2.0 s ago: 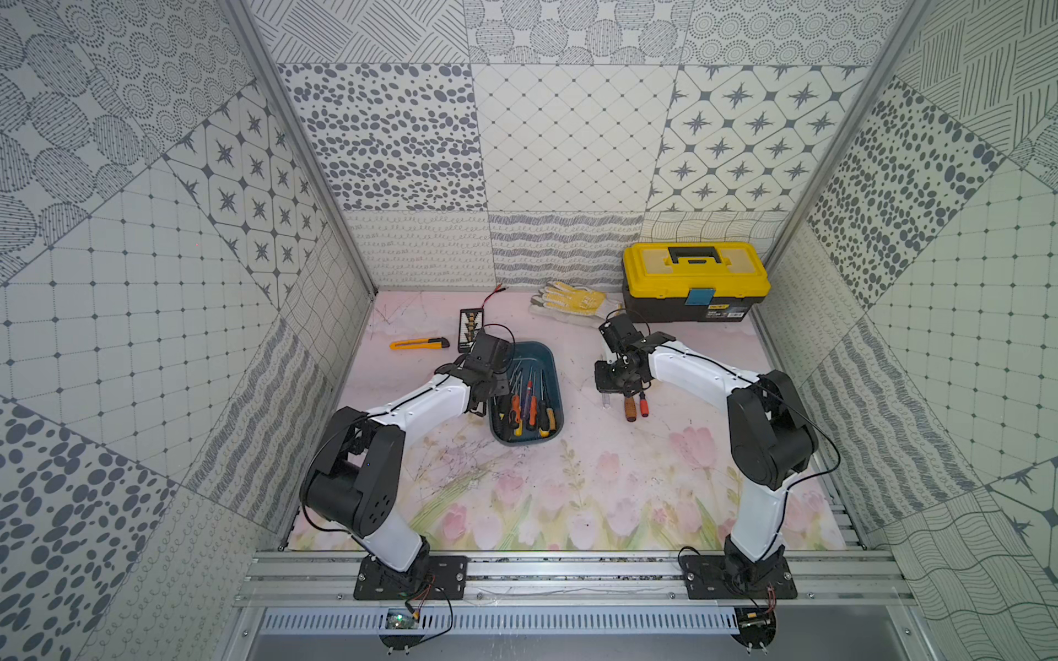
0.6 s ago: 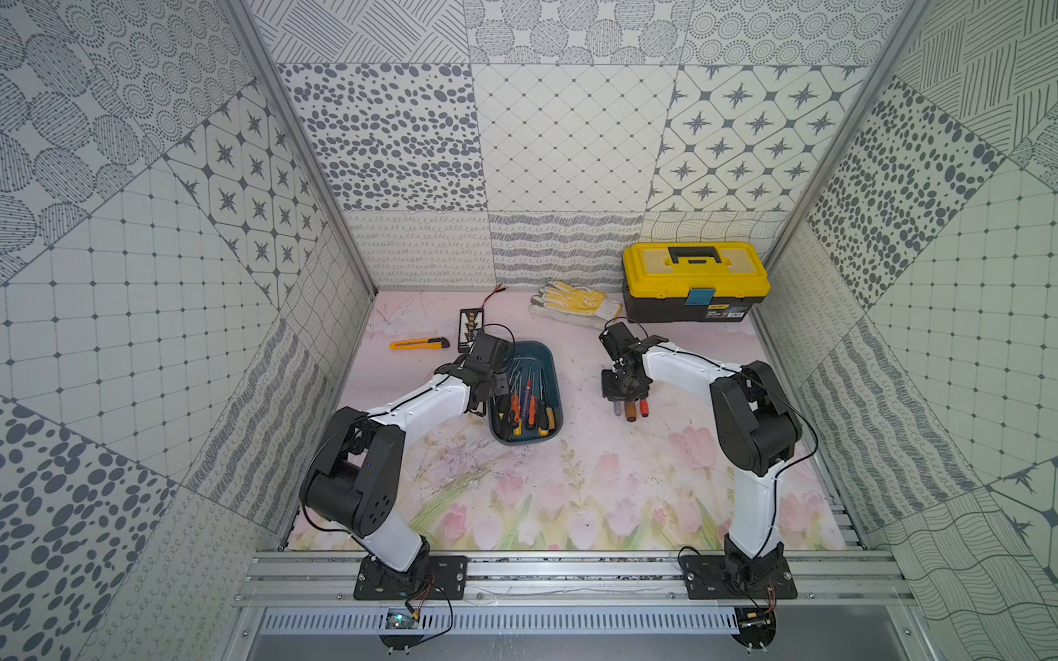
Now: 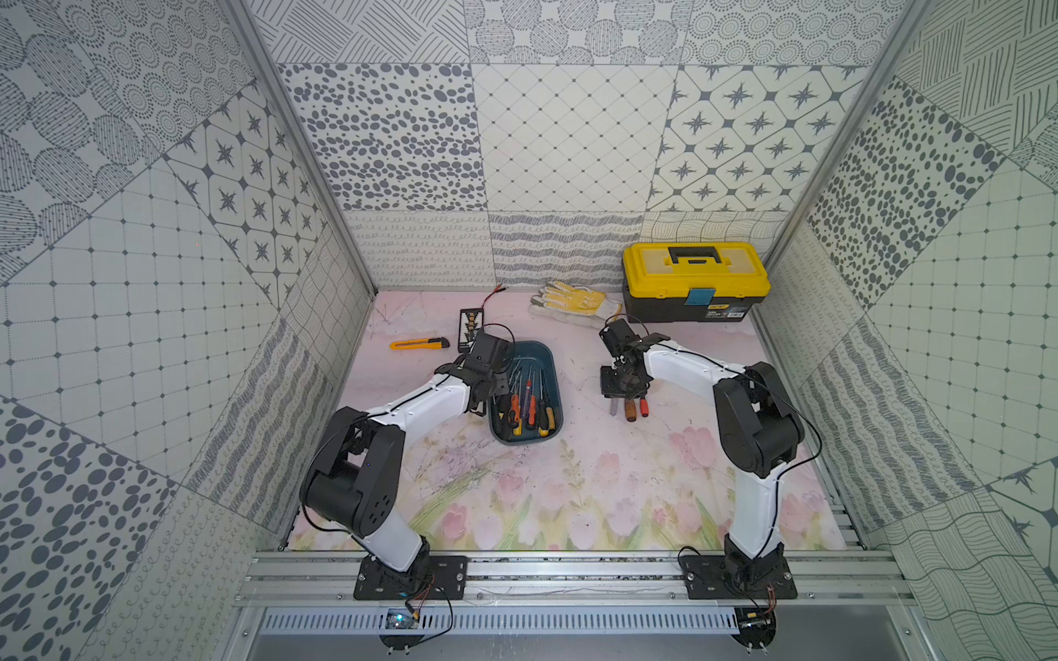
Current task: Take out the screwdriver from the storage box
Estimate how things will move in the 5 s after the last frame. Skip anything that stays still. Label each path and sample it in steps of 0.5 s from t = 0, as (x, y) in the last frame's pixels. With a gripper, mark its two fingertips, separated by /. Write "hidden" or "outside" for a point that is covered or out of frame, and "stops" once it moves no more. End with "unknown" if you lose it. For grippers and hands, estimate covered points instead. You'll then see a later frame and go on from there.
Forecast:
purple screwdriver: (541, 400) (546, 402) (549, 402) (552, 405) (552, 405) (552, 405) (553, 404) (554, 402) (556, 390) (572, 368) (593, 379)
right gripper: (607, 395)/(622, 395) (593, 372)/(608, 373) (556, 377)/(570, 379) (544, 390)/(557, 392) (544, 397)/(558, 398) (546, 400)/(558, 402) (548, 402)/(558, 403) (549, 402)/(557, 402) (551, 393)/(559, 393) (568, 371)/(577, 371) (589, 381)/(598, 381)

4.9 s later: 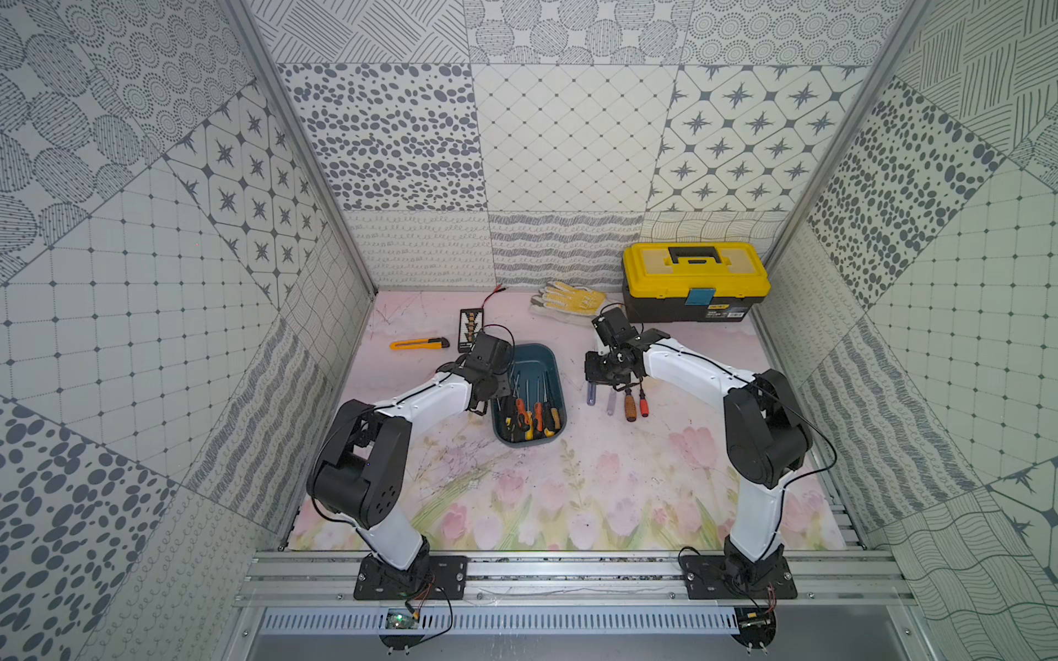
right gripper: (589, 380)/(597, 380) (595, 386)/(603, 386) (600, 392)/(609, 392) (602, 393)/(610, 393) (599, 393)/(613, 393) (600, 390)/(614, 390) (592, 380)/(607, 380) (568, 379)/(583, 379) (539, 388)/(552, 388) (524, 407)/(537, 405) (526, 415)/(537, 411)

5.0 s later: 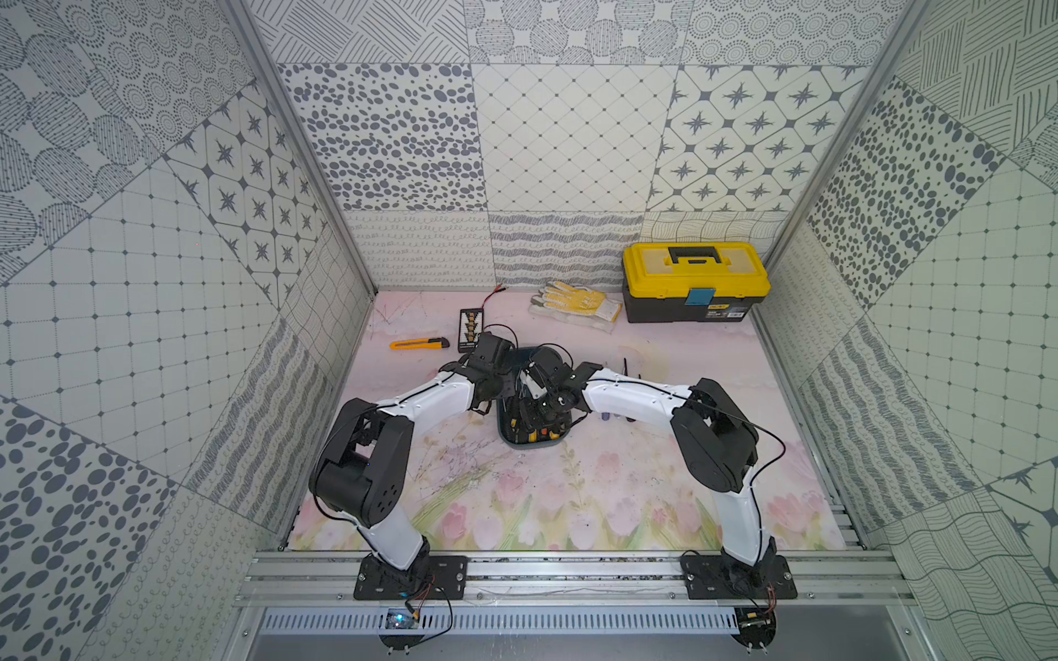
orange and black screwdriver: (529, 400) (529, 400) (532, 392) (539, 384) (564, 377) (585, 375) (591, 385) stops
right gripper: (526, 415)/(537, 411) (527, 413)/(536, 410) (532, 406)/(540, 402) (540, 399)/(548, 396) (562, 394)/(571, 393) (582, 393)/(590, 393) (586, 403)/(596, 403) (587, 405)/(598, 405) (583, 395)/(595, 395) (578, 382)/(592, 383) (571, 374)/(585, 376)

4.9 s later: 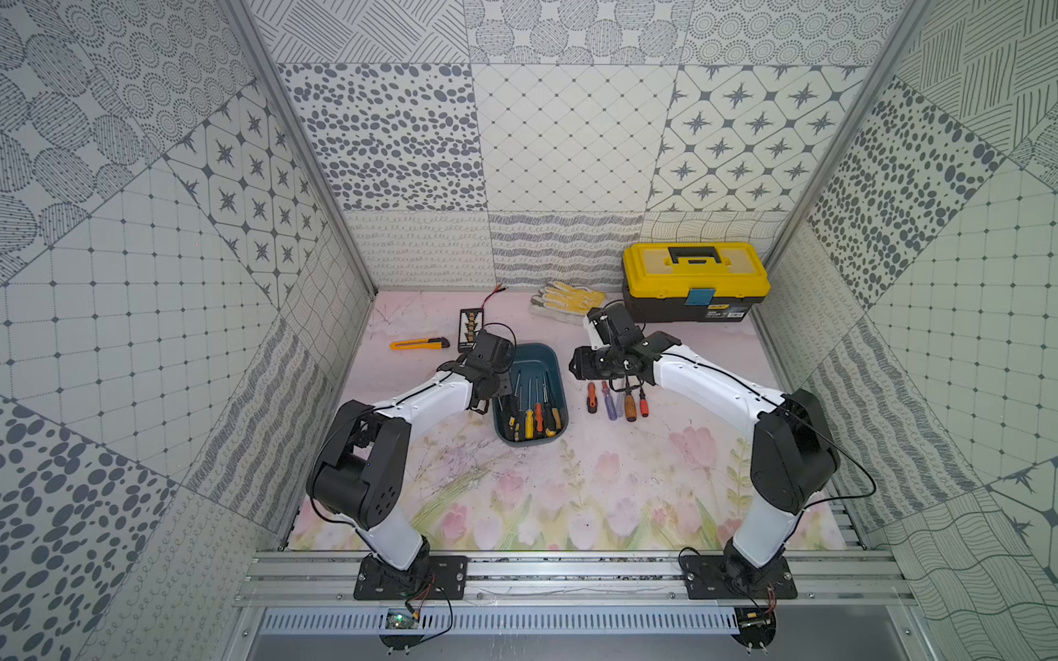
longer orange and black screwdriver: (537, 408) (537, 408) (537, 408) (537, 408) (537, 408) (536, 408) (542, 404) (575, 390) (608, 376) (638, 379) (651, 390)
right gripper: (574, 372)/(589, 373) (559, 384)/(573, 385) (544, 397)/(558, 397) (532, 407)/(545, 407) (529, 410)/(543, 410) (531, 411)/(541, 411) (537, 407)/(547, 407) (570, 392)/(580, 392) (603, 376)/(613, 376) (632, 380)/(642, 380) (644, 392)/(654, 392)

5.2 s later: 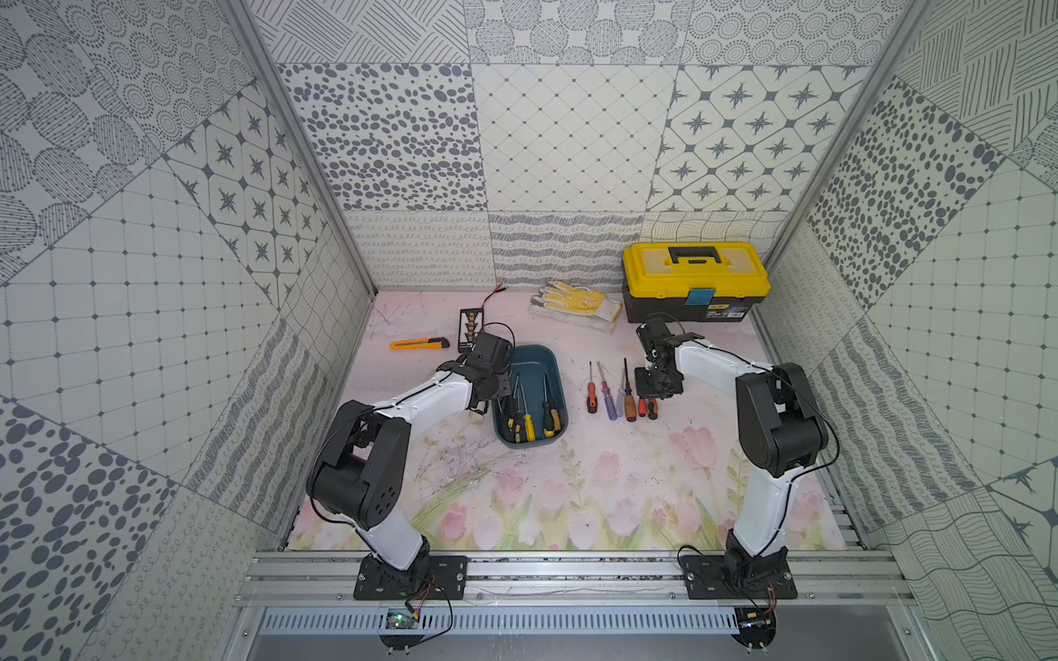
right gripper: (645, 395)/(655, 395) (639, 395)/(652, 395) (636, 395)/(651, 395) (635, 393)/(650, 393) (633, 385)/(647, 386) (606, 367)/(621, 369) (559, 373)/(574, 375) (542, 397)/(557, 397) (535, 408)/(550, 408) stops

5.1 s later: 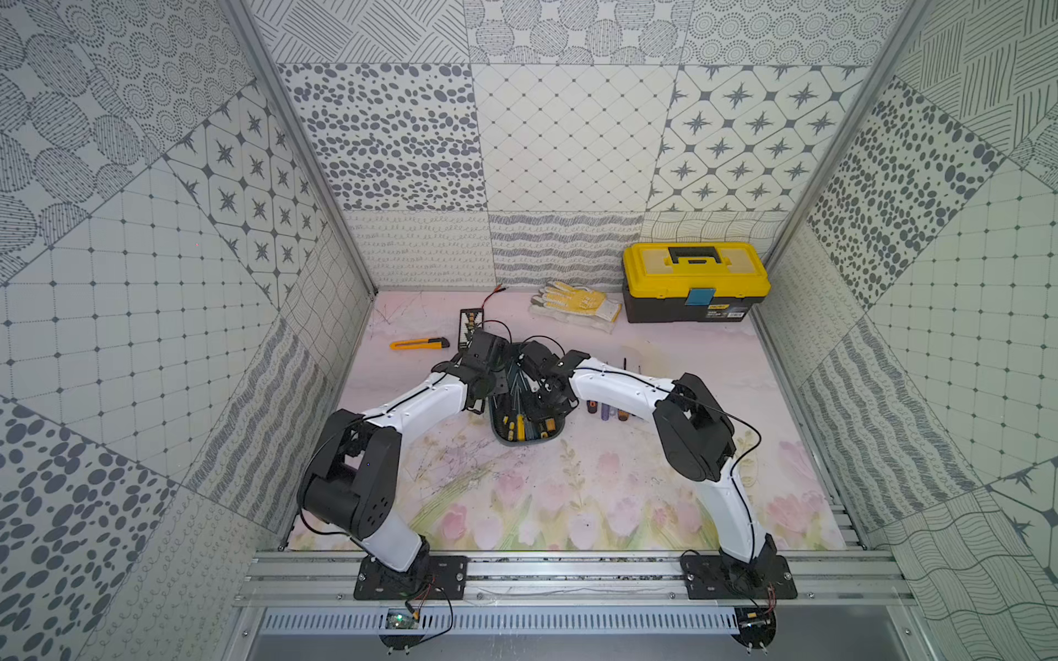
black and yellow screwdriver: (537, 407) (537, 405) (550, 377) (608, 364) (649, 372) (653, 386) stops
right gripper: (534, 415)/(544, 413) (534, 413)/(544, 411) (547, 386)/(556, 384) (605, 372)/(615, 370) (645, 379)/(655, 377) (648, 392)/(658, 390) stops

